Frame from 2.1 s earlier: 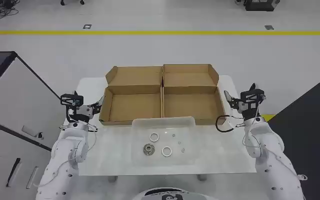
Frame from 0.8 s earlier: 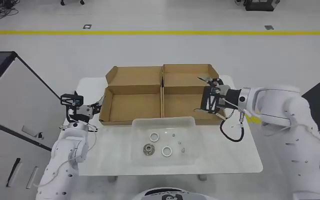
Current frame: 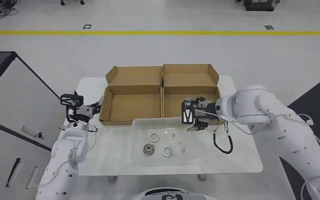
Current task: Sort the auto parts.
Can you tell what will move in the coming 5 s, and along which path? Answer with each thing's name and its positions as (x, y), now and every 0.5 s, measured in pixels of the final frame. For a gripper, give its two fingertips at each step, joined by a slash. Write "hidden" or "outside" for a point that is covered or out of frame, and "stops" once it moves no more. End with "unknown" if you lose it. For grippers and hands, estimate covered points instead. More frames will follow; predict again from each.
robot's right gripper: (188, 133)/(187, 98) (188, 133)/(187, 98) (189, 142)/(192, 109) (186, 151)/(184, 119) (190, 158)/(186, 126) (187, 158)/(182, 134) (186, 154)/(183, 140) (185, 155)/(183, 140) (184, 155)/(182, 141) (184, 152)/(183, 145) (181, 143)/(181, 143)

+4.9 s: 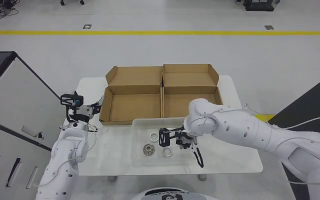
small silver bolt: (181, 147) (179, 138) (180, 127) (181, 115) (182, 100) (184, 89) (197, 83) (224, 76) (202, 79) (216, 78) (228, 76)
robot's right gripper: (182, 145)/(182, 145) (181, 135)/(180, 135) (181, 136)/(181, 135) (186, 113)/(185, 112) (177, 103)/(177, 103) (186, 84)/(186, 84) (186, 84)/(186, 84) (211, 78)/(211, 78) (200, 77)/(199, 77) (202, 81)/(202, 81) (255, 67)/(254, 67)

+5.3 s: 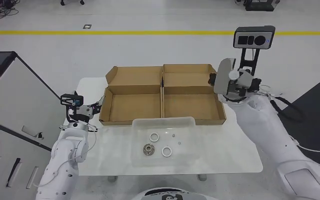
small silver bolt: (234, 75) (240, 75) (245, 74) (244, 74) (217, 75) (190, 75) (193, 69) (201, 79) hidden hidden hidden
robot's right gripper: (227, 76)/(226, 75) (224, 79)/(224, 79) (241, 75)/(240, 75) (241, 75)/(240, 75) (210, 76)/(209, 76) (192, 74)/(192, 74) (194, 67)/(194, 67) (202, 77)/(202, 77) (205, 88)/(205, 88) (204, 97)/(204, 97) (206, 102)/(206, 102)

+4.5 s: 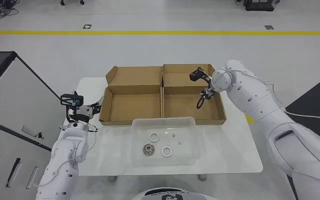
robot's right gripper: (204, 97)/(204, 97) (206, 102)/(206, 102) (206, 106)/(206, 106) (200, 111)/(213, 102) (197, 104)/(216, 89) (197, 111)/(215, 91) (189, 131)/(198, 103) (188, 135)/(196, 105) (185, 145)/(187, 113) (181, 151)/(182, 121) (182, 149)/(183, 134)

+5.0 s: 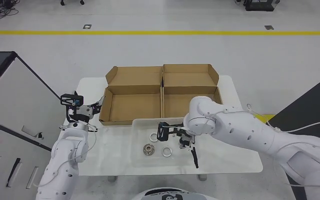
small silver nut: (179, 143) hidden hidden hidden hidden hidden hidden hidden (176, 126) (186, 109) (198, 96)
robot's right gripper: (182, 149)/(183, 134) (182, 152)/(183, 137) (181, 151)/(181, 137) (181, 150)/(182, 137) (180, 149)/(181, 137) (181, 143)/(181, 141) (177, 144)/(177, 143) (176, 147)/(176, 146) (183, 124)/(183, 123) (180, 113)/(179, 112) (203, 98)/(203, 98)

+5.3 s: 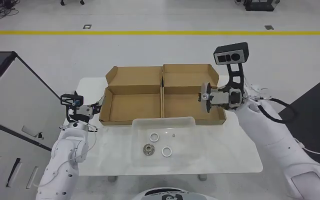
small silver nut: (205, 96) (223, 97) (219, 99) (239, 86) (229, 77) (221, 80) (235, 80) (243, 77) (232, 77) (208, 81) (191, 82)
robot's right gripper: (202, 100)/(202, 100) (234, 98)/(233, 98) (198, 106)/(197, 106) (236, 90)/(236, 90) (224, 80)/(223, 80) (203, 90)/(202, 90) (239, 81)/(238, 81) (239, 81)/(238, 82) (232, 78)/(231, 78) (210, 83)/(210, 83) (188, 83)/(188, 83)

